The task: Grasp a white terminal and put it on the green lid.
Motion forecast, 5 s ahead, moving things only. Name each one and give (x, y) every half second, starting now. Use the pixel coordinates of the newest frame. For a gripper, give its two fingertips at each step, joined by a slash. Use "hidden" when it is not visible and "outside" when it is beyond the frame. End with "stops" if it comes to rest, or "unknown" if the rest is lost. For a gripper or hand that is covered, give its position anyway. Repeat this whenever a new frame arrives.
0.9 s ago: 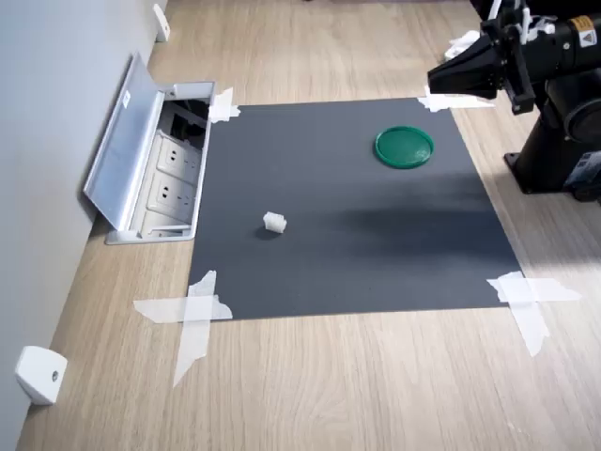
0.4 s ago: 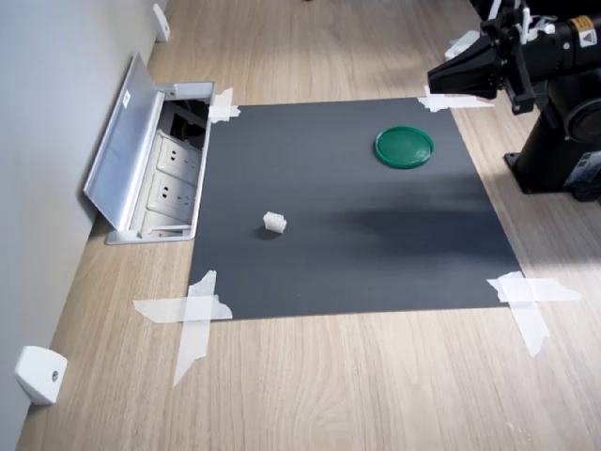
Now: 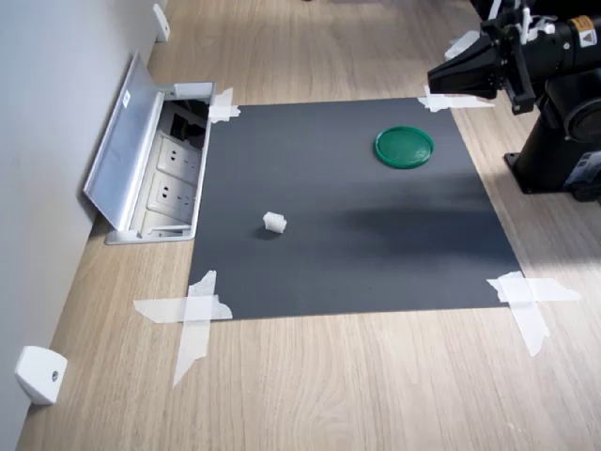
white terminal block: (274, 223) (274, 223) (274, 223) (274, 223) (274, 223) (274, 223) (274, 223) (274, 223) (274, 223) (275, 223) (298, 207)
black robot gripper: (429, 78)/(431, 88) (433, 70)/(436, 82) (427, 86)/(435, 94) (405, 97)/(415, 107) (343, 106)/(360, 125) (304, 148)/(324, 171) (279, 179)/(298, 204) (271, 198)/(287, 224) (269, 208)/(284, 233) (270, 213)/(280, 233) (292, 202)/(297, 213)

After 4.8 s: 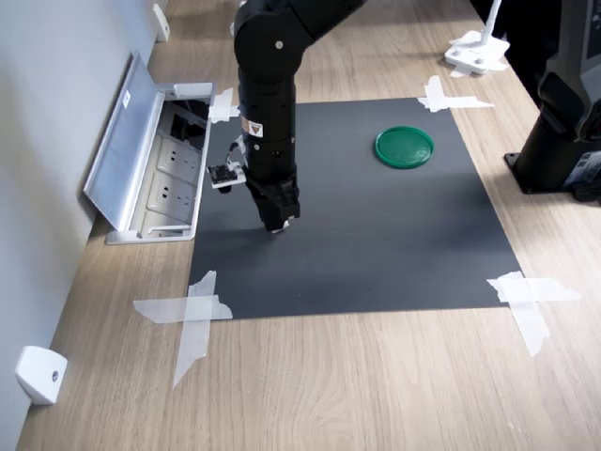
white terminal block: (277, 223) (329, 183) (384, 145) (417, 119) (409, 120) (401, 128) (396, 130) stops
black robot gripper: (272, 218)/(275, 229) (321, 179)/(329, 188) (376, 141)/(386, 149) (409, 116)/(419, 125) (402, 118)/(411, 126) (397, 123)/(409, 134) (397, 118)/(416, 139) (408, 66)/(419, 79) (416, 53)/(422, 62) (422, 65)/(426, 75) (428, 77)/(430, 89)

